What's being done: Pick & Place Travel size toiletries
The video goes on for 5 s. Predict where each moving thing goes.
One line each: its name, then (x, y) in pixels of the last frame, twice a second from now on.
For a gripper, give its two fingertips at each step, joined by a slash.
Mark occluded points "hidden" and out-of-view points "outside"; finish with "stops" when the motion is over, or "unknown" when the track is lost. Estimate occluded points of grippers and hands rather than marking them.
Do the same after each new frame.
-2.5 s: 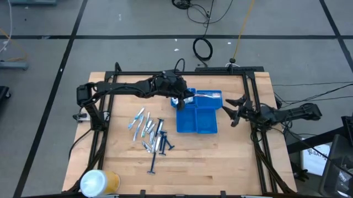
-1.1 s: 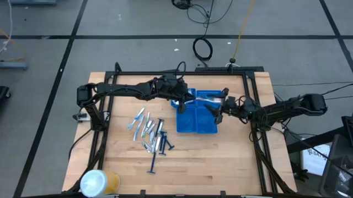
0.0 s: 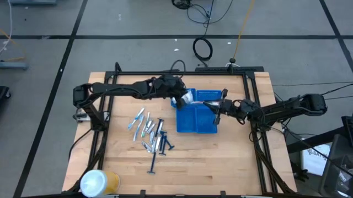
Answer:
pink wrapped toothbrush: (205, 103) (209, 98) hidden hidden hidden hidden (210, 97) (208, 98) (207, 97) stops
robot's left gripper: (187, 90)/(188, 92) (170, 83)/(174, 89) (160, 84)/(164, 89) (160, 84)/(164, 88) (160, 84)/(164, 88) (160, 84)/(164, 88) (160, 84)/(164, 88) (160, 84)/(164, 88) (160, 84)/(164, 88) (157, 86)/(161, 91) (139, 106)/(144, 109)
robot's right gripper: (204, 100)/(204, 100) (203, 93)/(203, 93) (215, 92)/(215, 92) (218, 97)/(218, 97) (211, 99)/(212, 97) (202, 95)/(206, 88) (199, 89)/(204, 82) (200, 86)/(204, 80) (202, 83)/(206, 79) (200, 90)/(202, 85) (204, 89)/(206, 84)

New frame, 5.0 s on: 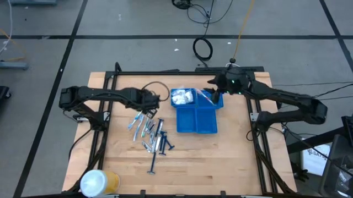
blue wrapped toothbrush: (136, 118) (136, 118) (136, 118) (136, 118) (137, 113) (153, 104) (178, 95) (182, 94) (186, 93) (198, 93) (213, 93)
robot's left gripper: (140, 105)/(145, 108) (129, 123)/(134, 126) (125, 125)/(130, 127) (122, 127)/(127, 129) (126, 125)/(127, 126) (154, 102)/(155, 103) (173, 101)/(173, 102) (178, 103)/(179, 104) (178, 101)/(179, 105) (172, 93)/(178, 103) (164, 88)/(171, 96)
robot's right gripper: (204, 88)/(207, 83) (204, 99)/(205, 93) (203, 100)/(205, 93) (203, 99)/(204, 93) (203, 98)/(204, 92) (198, 97)/(199, 91) (187, 95)/(188, 88) (185, 98)/(185, 93) (185, 96)/(185, 96) (197, 87)/(197, 87) (211, 92)/(211, 92)

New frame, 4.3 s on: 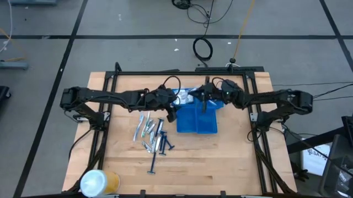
blue wrapped toothbrush: (188, 92) (213, 93) hidden hidden (205, 101) stops
pale grey wrapped toothbrush: (138, 128) (138, 128) (138, 128) (138, 128) (138, 128) (138, 128) (138, 128) (138, 128) (148, 118) (158, 109) (175, 101)
robot's left gripper: (178, 97)/(182, 106) (164, 89)/(171, 98) (164, 89)/(170, 96) (164, 89)/(171, 96) (146, 99)/(154, 106) (133, 121)/(142, 126) (130, 131)/(139, 135) (126, 136)/(135, 139) (127, 134)/(128, 135) (141, 120)/(141, 120) (170, 105)/(170, 105)
robot's right gripper: (189, 90)/(189, 90) (210, 88)/(210, 88) (213, 95)/(213, 94) (210, 95)/(212, 91) (206, 92)/(209, 87) (197, 101)/(198, 95) (197, 102)/(198, 96) (198, 104)/(199, 98) (198, 104)/(199, 98) (198, 101)/(199, 96) (191, 104)/(191, 98)

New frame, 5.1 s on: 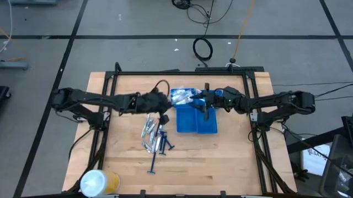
pale grey wrapped toothbrush: (180, 100) (186, 100) (189, 100) (190, 99) (190, 99) (201, 97) (214, 94) (217, 95) (213, 95) (208, 93) (207, 93)
robot's left gripper: (174, 104)/(174, 105) (181, 104)/(181, 105) (183, 105)/(183, 106) (183, 104)/(184, 108) (172, 92)/(175, 101) (157, 88)/(162, 96) (150, 89)/(156, 94) (151, 89)/(156, 95) (151, 90)/(156, 95) (153, 103)/(157, 109) (142, 118)/(148, 123)
robot's right gripper: (188, 103)/(189, 97) (186, 104)/(186, 99) (185, 100)/(185, 99) (185, 101)/(185, 101) (185, 101)/(185, 101) (200, 87)/(200, 87) (210, 93)/(210, 93) (212, 94)/(212, 93) (212, 97)/(214, 92) (210, 95)/(213, 89) (206, 94)/(209, 88)

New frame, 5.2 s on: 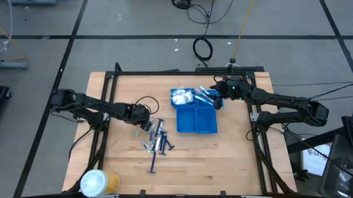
green wrapped toothbrush: (142, 124) (140, 123) (138, 123) (161, 103) (173, 96) (179, 98) (186, 99) (194, 97) (206, 95) stops
robot's left gripper: (141, 120)/(146, 124) (131, 121)/(138, 124) (137, 122)/(137, 122) (157, 103)/(157, 103) (180, 97)/(180, 97) (184, 100)/(184, 100) (184, 101)/(184, 101) (183, 96)/(184, 99) (172, 89)/(176, 96) (170, 89)/(174, 95) (169, 90)/(173, 96)
robot's right gripper: (206, 93)/(209, 87) (206, 94)/(209, 88) (206, 94)/(209, 88) (202, 92)/(204, 86) (186, 101)/(187, 94) (180, 107)/(180, 100) (179, 106)/(179, 104) (179, 105)/(179, 105) (203, 96)/(203, 95) (210, 98)/(210, 98) (209, 100)/(211, 95)

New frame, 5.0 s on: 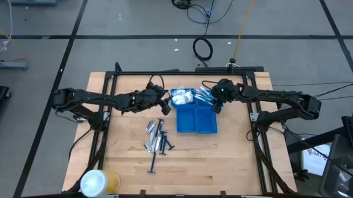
small toothpaste tube: (149, 125) (149, 125) (149, 125) (149, 125) (149, 125) (172, 113) (182, 113) (186, 116) stops
robot's left gripper: (169, 90)/(173, 96) (155, 112)/(159, 116) (148, 118)/(153, 122) (145, 124)/(149, 127) (145, 123)/(146, 124) (175, 113)/(176, 113) (185, 116)/(185, 117) (185, 115)/(187, 118) (169, 114)/(172, 119) (148, 125)/(153, 130) (145, 128)/(151, 133)
robot's right gripper: (209, 100)/(211, 95) (207, 97)/(208, 91) (203, 101)/(204, 95) stops

